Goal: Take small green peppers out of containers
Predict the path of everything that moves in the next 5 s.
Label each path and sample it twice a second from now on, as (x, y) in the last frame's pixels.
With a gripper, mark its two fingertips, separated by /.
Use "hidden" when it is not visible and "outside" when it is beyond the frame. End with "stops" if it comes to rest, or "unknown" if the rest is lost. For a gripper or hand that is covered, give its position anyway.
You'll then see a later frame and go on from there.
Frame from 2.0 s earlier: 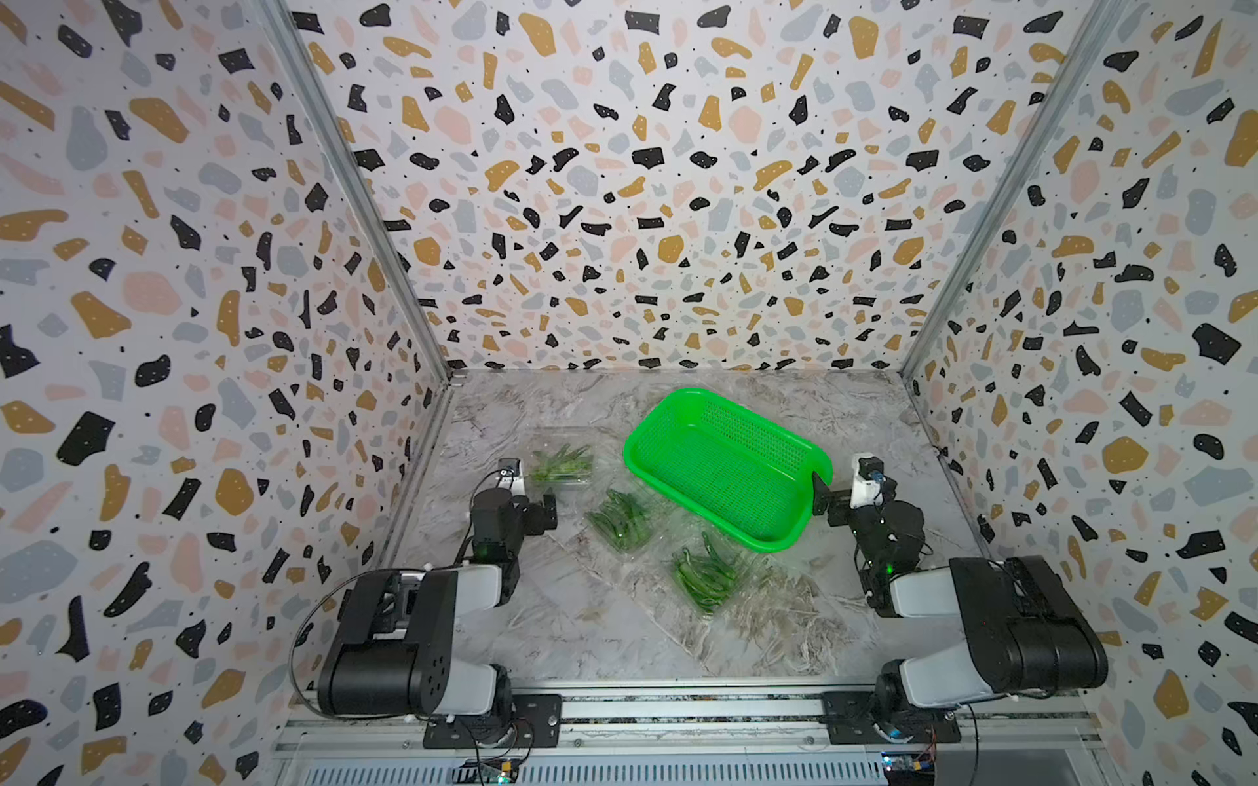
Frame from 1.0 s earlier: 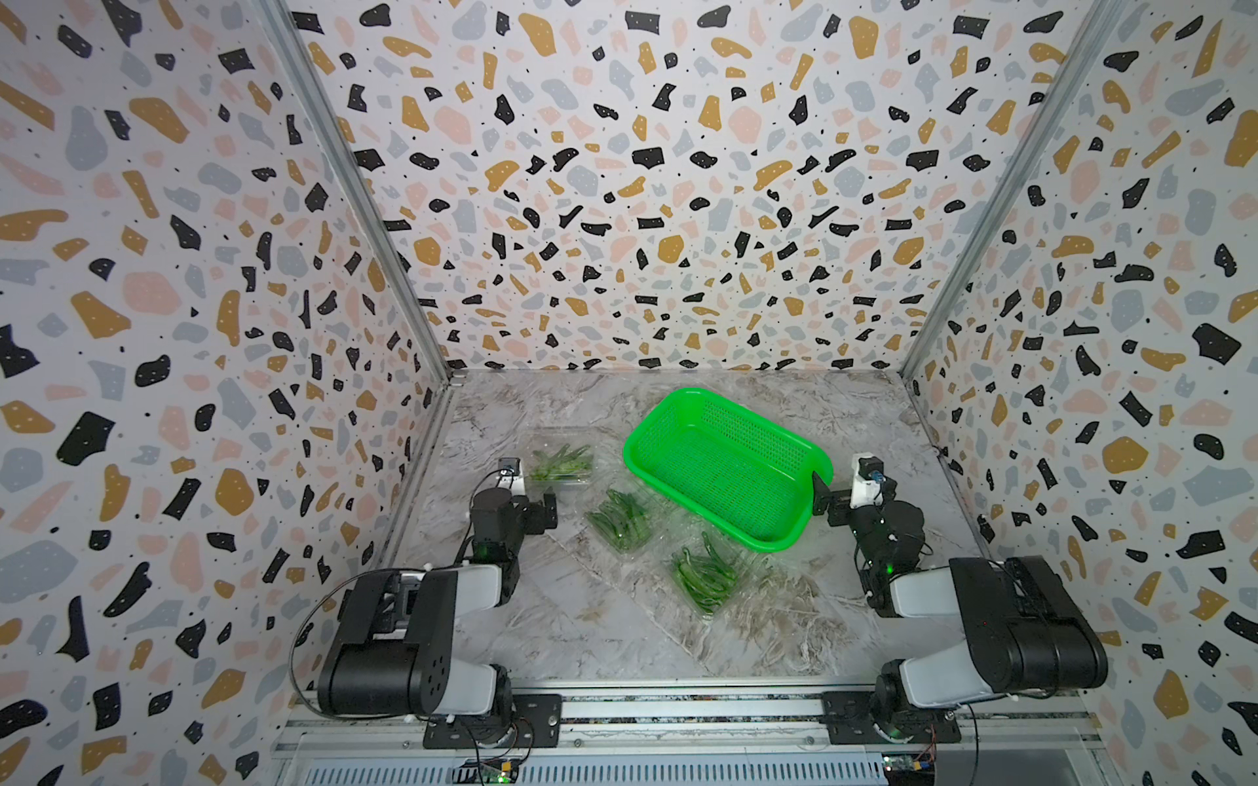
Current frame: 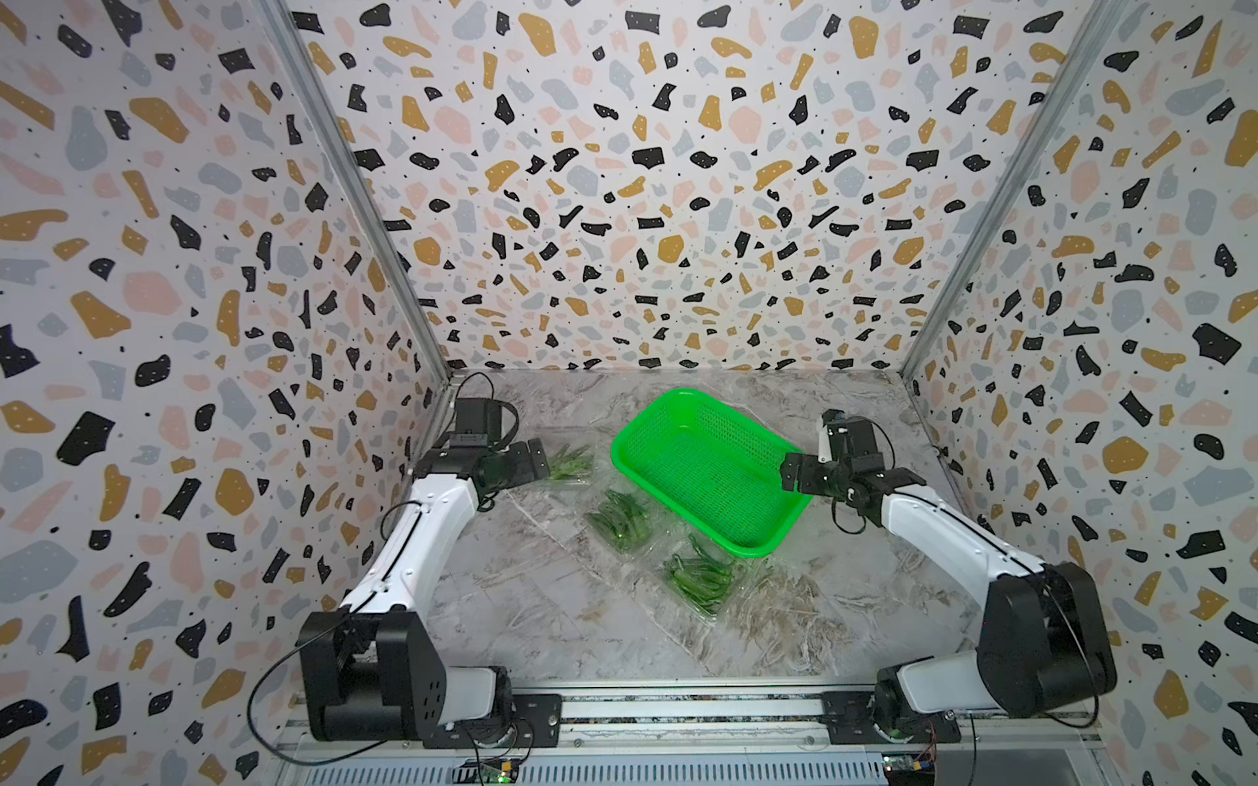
green plastic basket: (714, 470) (714, 470) (723, 456) (735, 448) stops
left gripper: (539, 440)/(548, 474) (550, 479)/(560, 513) (556, 481)/(566, 515) (570, 485)/(578, 519) (606, 504)/(608, 541) (653, 509)/(654, 542) (669, 508)/(669, 543) (653, 510)/(647, 544) (635, 509)/(629, 542) (619, 511)/(613, 544) (600, 503)/(596, 534)
right gripper: (784, 458)/(782, 489) (782, 503)/(771, 523) (814, 468)/(800, 485) (831, 428)/(816, 446) (807, 471)/(795, 487) (761, 543)/(750, 562) (757, 552)/(745, 578) stops

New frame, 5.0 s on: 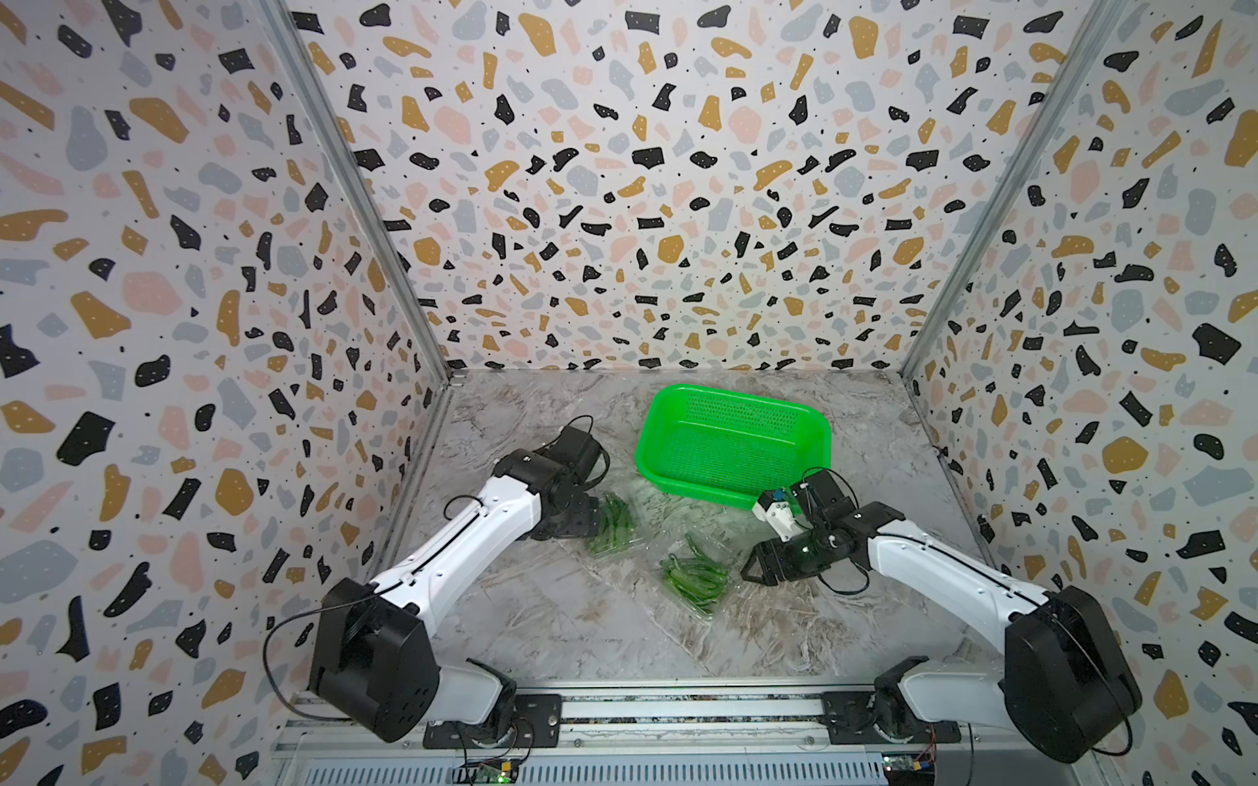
clear container of green peppers: (696, 578) (696, 578) (696, 578) (696, 578) (696, 578) (695, 578) (692, 573) (682, 550) stops
clear container of green peppers: (611, 523) (609, 525) (609, 525) (609, 525) (591, 531) stops
left gripper: (600, 503)/(596, 534) (623, 474)/(623, 505) (664, 470)/(664, 503) (689, 471)/(691, 503) (681, 487)/(681, 518) (679, 496)/(682, 528) (678, 507)/(690, 544) (668, 517)/(680, 552) (647, 525)/(649, 562) (662, 503)/(660, 538) (678, 495)/(676, 528)
right gripper: (753, 550)/(741, 578) (745, 536)/(735, 560) (746, 538)/(736, 564) (747, 538)/(737, 566) (749, 544)/(739, 572) (751, 555)/(740, 584) (738, 545)/(725, 573) (715, 491)/(702, 519) (745, 493)/(731, 519) (773, 546)/(759, 570) (764, 554)/(749, 578)

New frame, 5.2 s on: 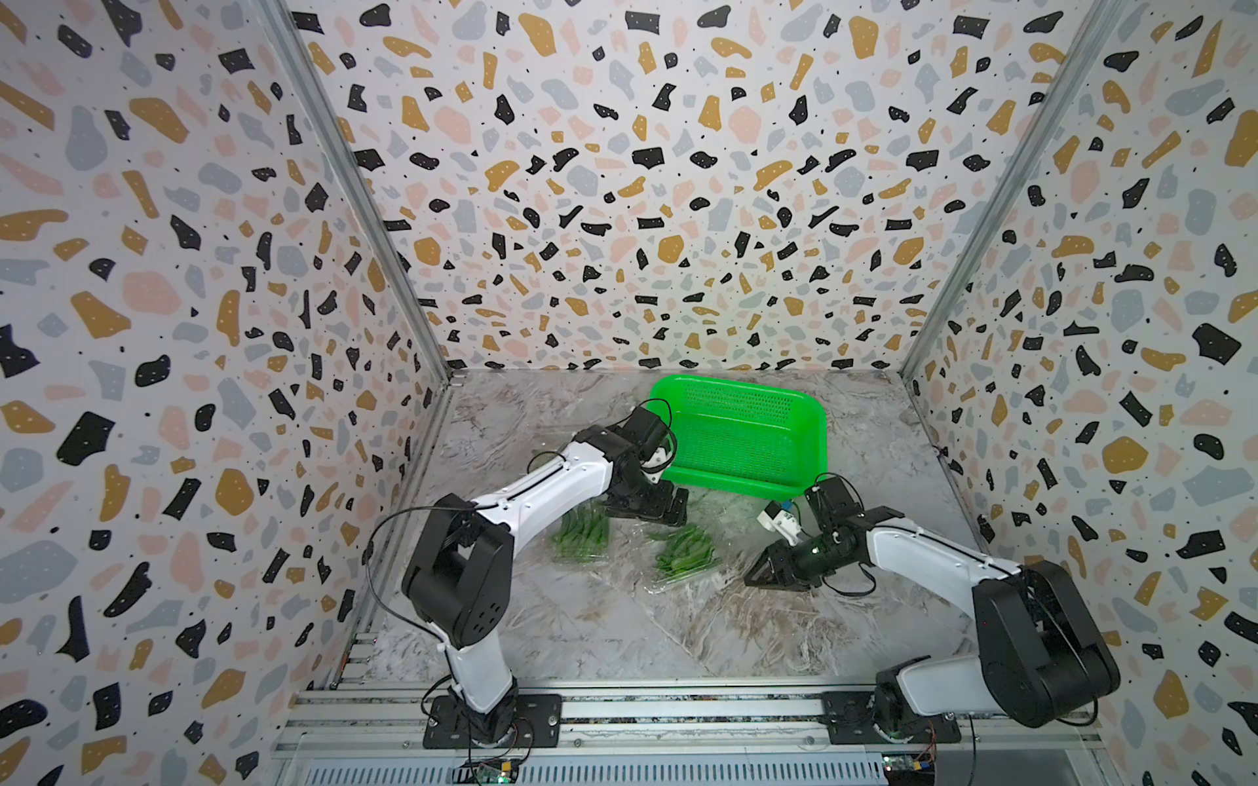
right gripper: (761, 558)/(745, 582) (751, 536)/(735, 558) (758, 529)/(745, 547) (753, 527)/(739, 546) (747, 527)/(734, 546) (746, 528)/(732, 546) (755, 524)/(743, 541) (764, 522)/(752, 537) (751, 527)/(737, 544) (743, 524)/(729, 544) (737, 519)/(723, 535)

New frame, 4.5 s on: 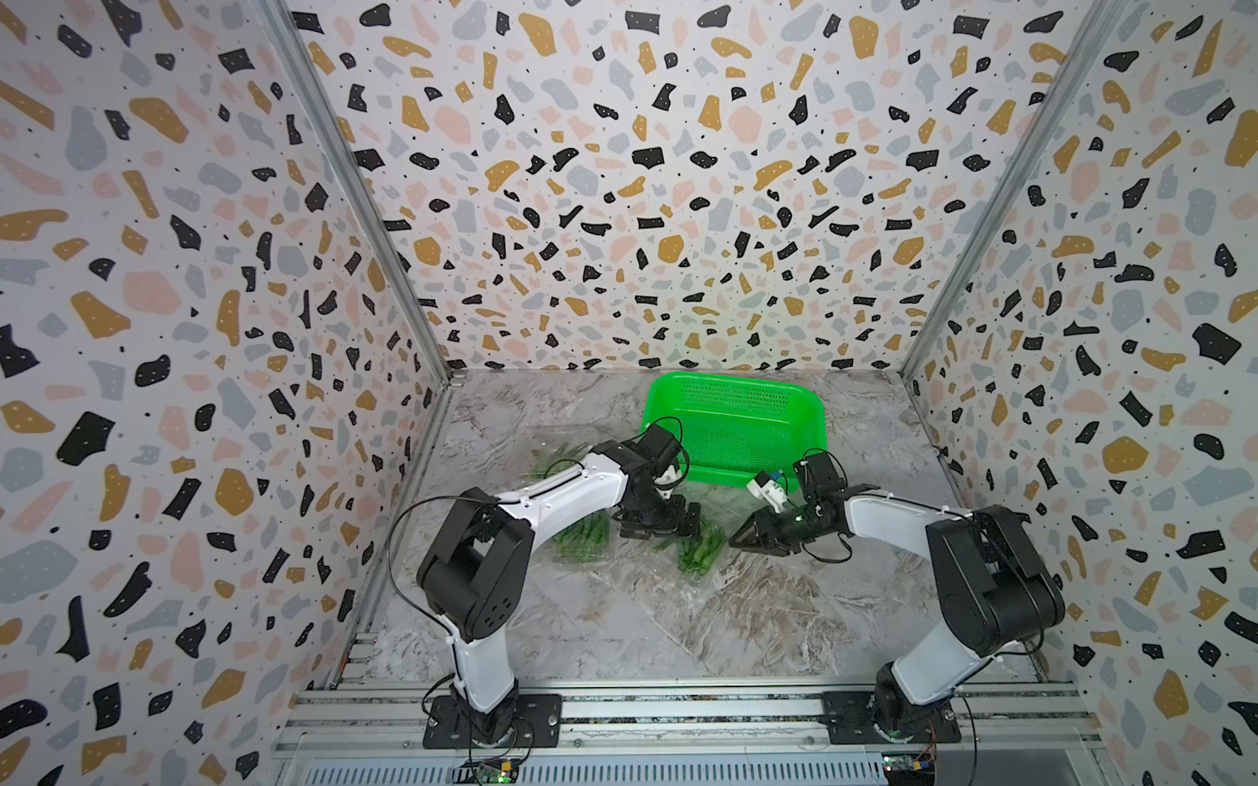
left gripper: (700, 505)/(698, 536) (700, 506)/(699, 539) (701, 502)/(701, 534) (704, 494)/(704, 525) (705, 492)/(704, 522) (699, 517)/(698, 550) (694, 542)/(692, 578) (710, 536)/(707, 571) (726, 516)/(724, 552) (726, 505)/(723, 540) (727, 496)/(721, 529)
right gripper: (743, 525)/(729, 544) (737, 519)/(724, 536) (736, 514)/(722, 531) (738, 510)/(724, 529) (741, 506)/(727, 525) (750, 499)/(737, 519) (759, 492)/(747, 513) (752, 508)/(740, 531) (744, 510)/(731, 534) (750, 514)/(736, 538) (756, 534)/(742, 557)

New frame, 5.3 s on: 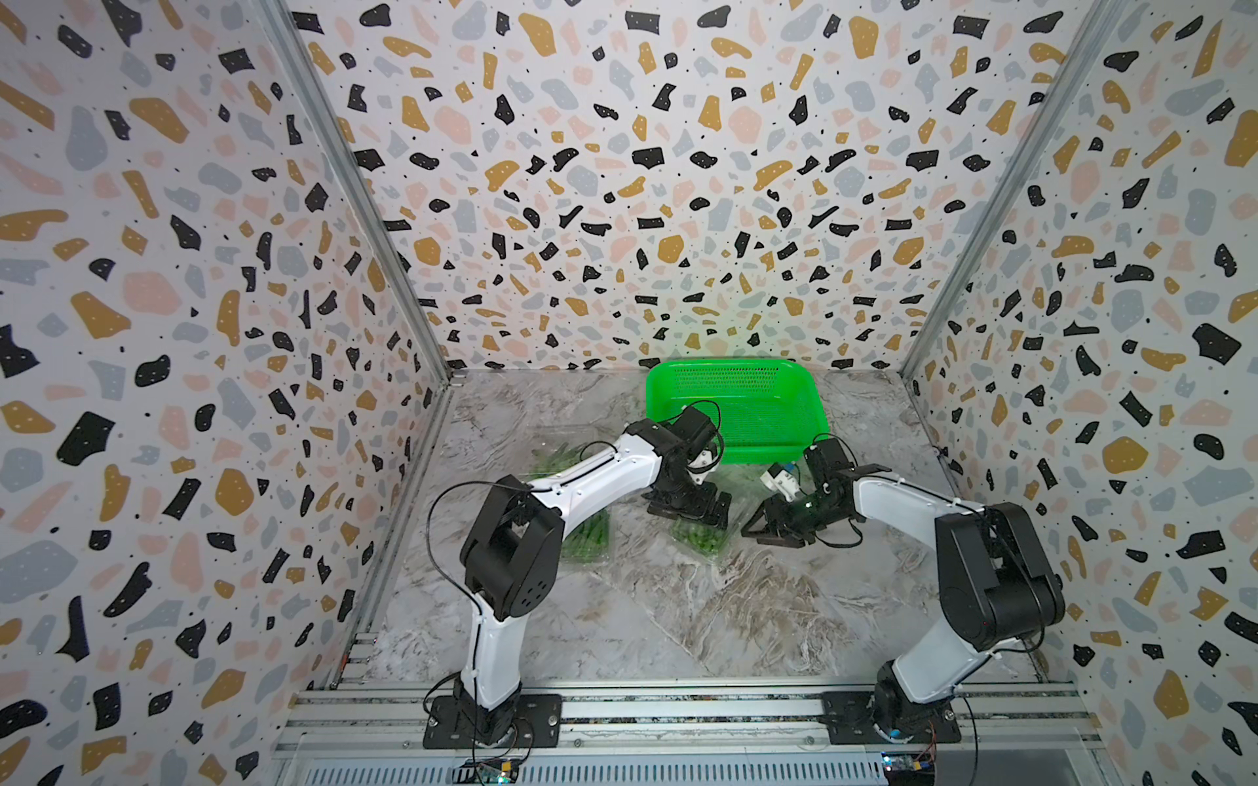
left gripper: (729, 495)/(725, 529) (728, 483)/(720, 512) stops
right gripper: (755, 513)/(741, 534) (760, 504)/(747, 523) (754, 498)/(741, 520) (747, 490)/(737, 509) (750, 497)/(756, 510) (752, 493)/(764, 503) (751, 496)/(761, 506) (765, 510)/(776, 521) (759, 505)/(771, 517) (753, 503)/(759, 515) (765, 503)/(776, 513)

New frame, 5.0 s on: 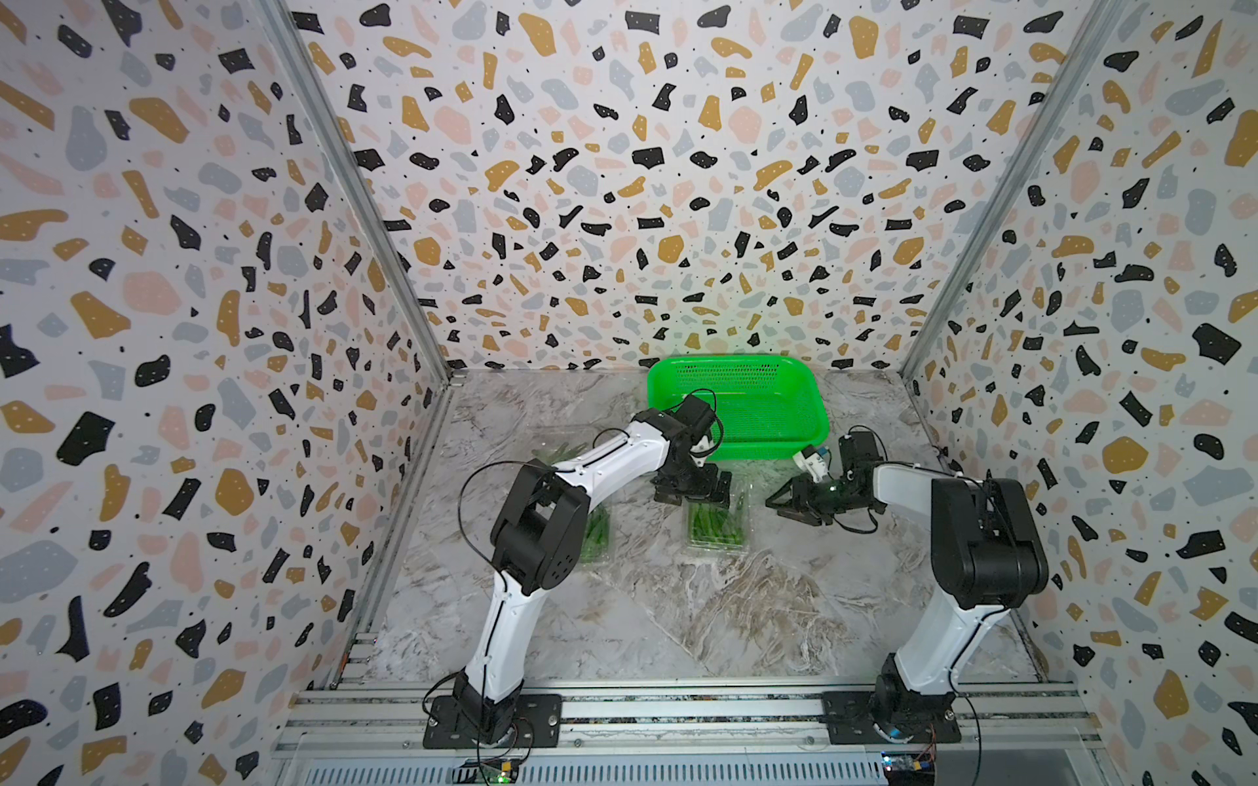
right gripper: (765, 503)/(776, 513) (751, 499)/(761, 511) (751, 496)/(761, 506) (745, 492)/(754, 503) (740, 491)/(749, 502) (734, 491)/(742, 504) (734, 494)/(743, 510) (748, 495)/(757, 509) (763, 505)/(776, 517) (761, 507)/(769, 521) (759, 505)/(755, 521)

